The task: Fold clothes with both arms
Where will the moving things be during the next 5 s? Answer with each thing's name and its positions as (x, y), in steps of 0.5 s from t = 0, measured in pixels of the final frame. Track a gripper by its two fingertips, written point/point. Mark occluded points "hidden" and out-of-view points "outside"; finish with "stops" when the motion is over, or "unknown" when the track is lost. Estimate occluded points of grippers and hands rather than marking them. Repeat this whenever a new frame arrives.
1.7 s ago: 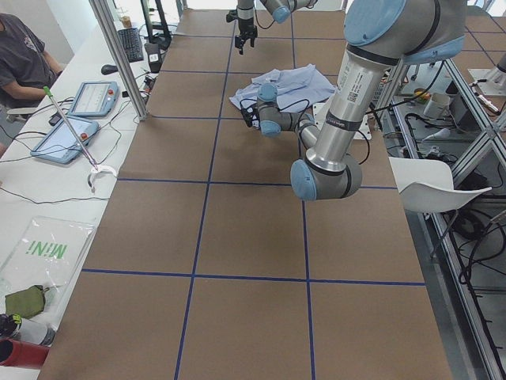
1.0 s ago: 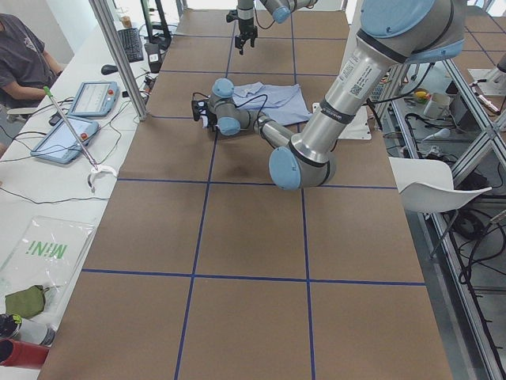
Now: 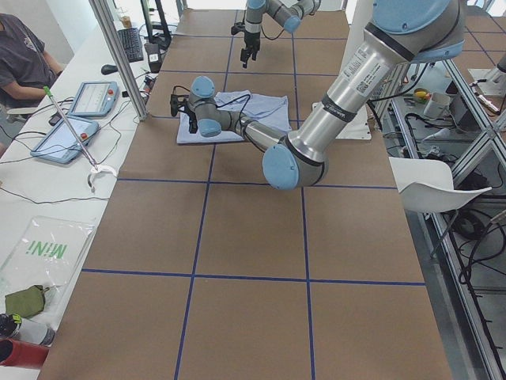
light blue shirt: (234, 118) (234, 118) (234, 118) (234, 118) (234, 118) (234, 118) (234, 118) (234, 118) (235, 118) (240, 116) (244, 114)
robot's left gripper: (189, 130)/(189, 116) (201, 132)/(201, 114) (204, 141)/(203, 122) (212, 155)/(210, 136) (215, 160)/(213, 141) (215, 160)/(213, 141) (215, 160)/(213, 141) (214, 159)/(212, 141) (214, 158)/(212, 139) (214, 156)/(212, 137) (213, 150)/(210, 131)
robot's right gripper: (245, 67)/(253, 60) (264, 87)/(267, 78) (279, 96)/(273, 85) (285, 101)/(279, 94) (286, 105)/(280, 100) (286, 106)/(283, 102) (283, 104)/(281, 102) (283, 103)/(280, 100) (281, 97)/(281, 97) (280, 88)/(280, 88) (285, 84)/(285, 84)

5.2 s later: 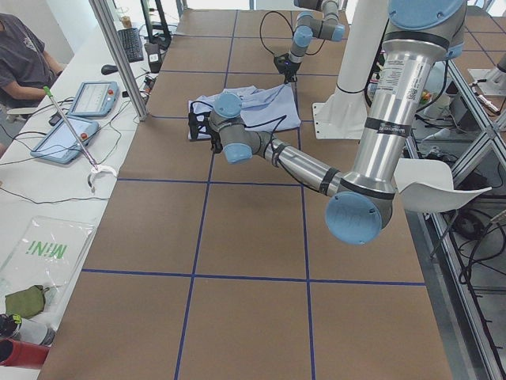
robot's right gripper: (286, 83)/(286, 82) (283, 89)/(278, 81) (267, 102)/(261, 88) (257, 105)/(251, 92) (252, 96)/(245, 83) (242, 77)/(235, 65) (241, 86)/(234, 73) (247, 100)/(242, 87) (254, 105)/(250, 95) (256, 101)/(255, 99) (249, 92)/(249, 92)

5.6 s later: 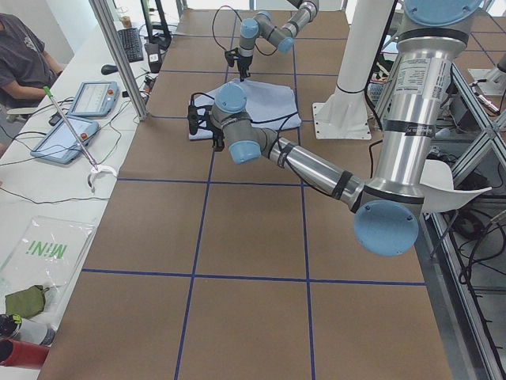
robot's left gripper: (214, 146)/(213, 125) (214, 146)/(213, 125) (214, 147)/(213, 127) (214, 148)/(213, 128) (214, 147)/(213, 127) (214, 146)/(213, 125) (214, 145)/(213, 125) (214, 146)/(213, 125) (215, 144)/(213, 123) (237, 134)/(232, 116) (270, 131)/(262, 116)
robot's right gripper: (242, 81)/(242, 81) (243, 81)/(242, 79) (252, 83)/(251, 74) (268, 91)/(276, 83) (279, 94)/(290, 89) (284, 94)/(294, 90) (286, 95)/(294, 91) (290, 94)/(291, 94) (293, 96)/(293, 96) (296, 98)/(296, 98) (297, 98)/(297, 98)

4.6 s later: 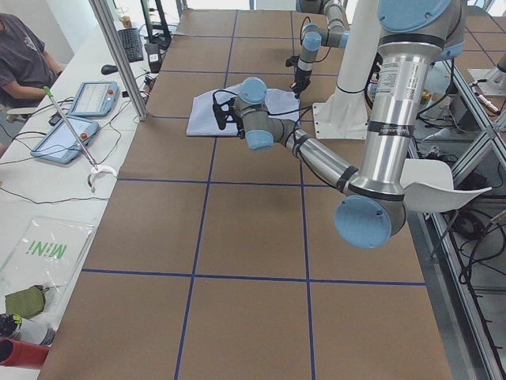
light blue shirt: (244, 112) (244, 112) (244, 112) (244, 112) (244, 112) (244, 111) (245, 111) (245, 111) (241, 113) (235, 115) (229, 118)
robot's left gripper: (245, 132)/(239, 114) (276, 132)/(268, 118) (295, 135)/(286, 123) (298, 135)/(290, 124) (297, 135)/(291, 127) (294, 129)/(294, 129) (298, 109)/(298, 109) (293, 96)/(293, 96) (269, 98)/(268, 98) (245, 104)/(245, 103) (220, 114)/(220, 113)
robot's right gripper: (297, 98)/(297, 98) (297, 98)/(297, 98) (297, 97)/(297, 97) (297, 97)/(297, 97) (297, 97)/(297, 97) (296, 96)/(297, 96) (299, 84)/(299, 84) (290, 68)/(290, 68) (260, 70)/(261, 70) (235, 79)/(235, 79) (217, 89)/(217, 89)

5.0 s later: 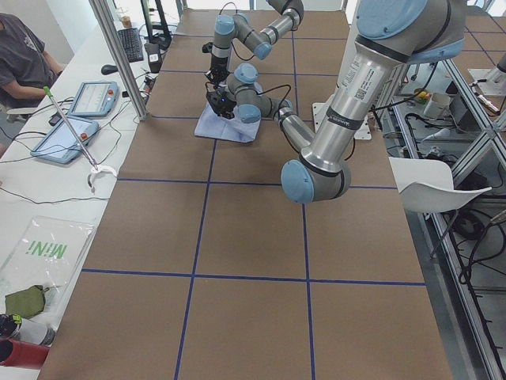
light blue shirt: (229, 119) (224, 117) (219, 115) stops
robot's left gripper: (218, 115)/(218, 115) (201, 119)/(201, 119) (188, 115)/(188, 114) (179, 118)/(172, 103) (181, 129)/(177, 110) (181, 155)/(185, 136) (176, 203)/(189, 183) (168, 246)/(184, 222) (187, 268)/(202, 243) (190, 272)/(205, 246) (197, 274)/(210, 248)
robot's right gripper: (216, 89)/(216, 89) (207, 94)/(207, 94) (203, 90)/(204, 90) (197, 86)/(204, 84) (197, 74)/(209, 70) (206, 47)/(213, 42) (218, 25)/(222, 20) (232, 15)/(233, 10) (235, 13)/(236, 7) (239, 11)/(240, 5) (244, 11)/(245, 4)

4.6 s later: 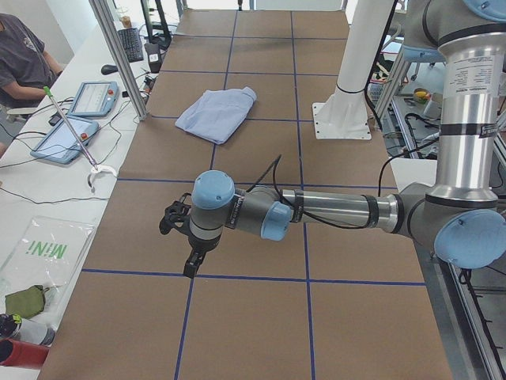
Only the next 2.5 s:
robot's left gripper: (192, 273)/(206, 247) (198, 274)/(211, 247) (201, 270)/(214, 244) (198, 265)/(213, 240) stops

